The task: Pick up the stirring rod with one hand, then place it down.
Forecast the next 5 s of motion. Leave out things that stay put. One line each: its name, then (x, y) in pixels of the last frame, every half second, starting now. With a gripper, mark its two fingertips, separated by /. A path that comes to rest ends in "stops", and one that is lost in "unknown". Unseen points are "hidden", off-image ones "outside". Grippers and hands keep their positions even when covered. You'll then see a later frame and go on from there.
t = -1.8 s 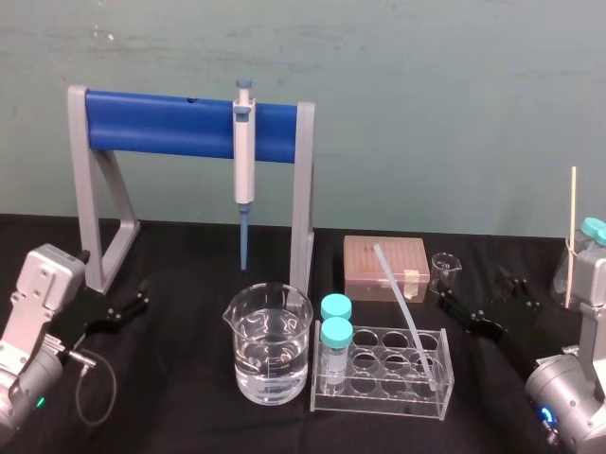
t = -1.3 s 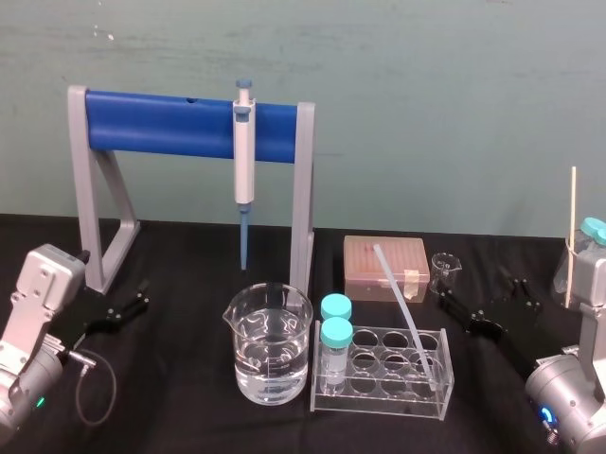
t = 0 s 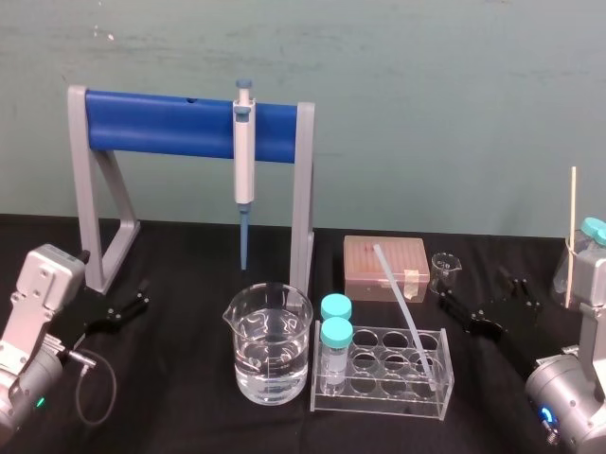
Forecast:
robot's right gripper: (441, 277)/(495, 270) (441, 277)/(495, 270) (441, 276)/(495, 269) (440, 274)/(494, 265) (426, 274)/(480, 262) (392, 278)/(443, 256) (371, 283)/(419, 259) (363, 280)/(408, 256) (356, 279)/(398, 255) stops

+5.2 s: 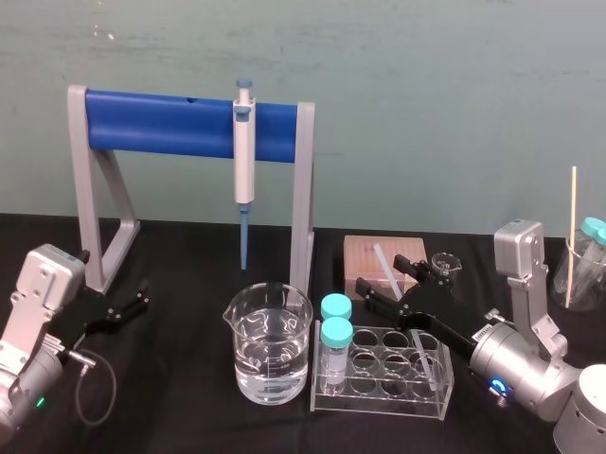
translucent white stirring rod: (406, 317) (406, 317) (409, 316) (409, 316) (413, 294) (424, 264) (442, 240) (453, 249) (453, 258) stops
robot's right gripper: (357, 280)/(393, 259) (367, 274)/(384, 265) (376, 272)/(380, 270) (376, 272)/(380, 270) (382, 256)/(386, 254) (395, 215)/(400, 212) (425, 186)/(430, 184) (437, 206)/(442, 203) stops

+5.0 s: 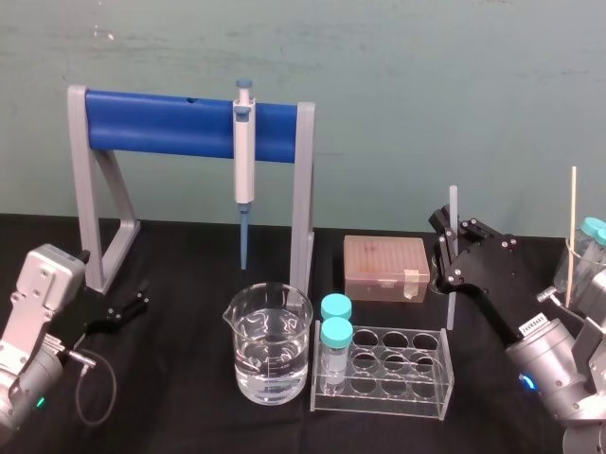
translucent white stirring rod: (453, 257) (453, 257) (453, 257) (453, 257) (453, 257) (453, 257) (443, 262) (424, 276) (418, 290) (416, 301) (417, 303)
robot's right gripper: (436, 210)/(441, 207) (436, 210)/(441, 207) (436, 210)/(441, 207) (436, 210)/(441, 207) (436, 210)/(441, 207) (436, 210)/(441, 207) (426, 214)/(431, 211) (405, 230)/(409, 227) (398, 244)/(402, 241) (391, 259)/(395, 256) (392, 259)/(396, 256)

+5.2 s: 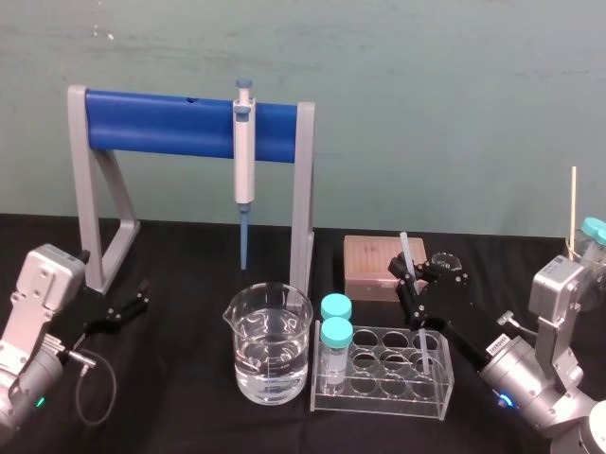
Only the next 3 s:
translucent white stirring rod: (417, 303) (407, 306) (407, 310) (406, 314) stops
robot's right gripper: (392, 259)/(396, 256) (381, 261)/(402, 248) (371, 269)/(411, 241) (369, 270)/(414, 240) (421, 220)/(477, 201) (441, 255)/(494, 251) (441, 252)/(494, 247)

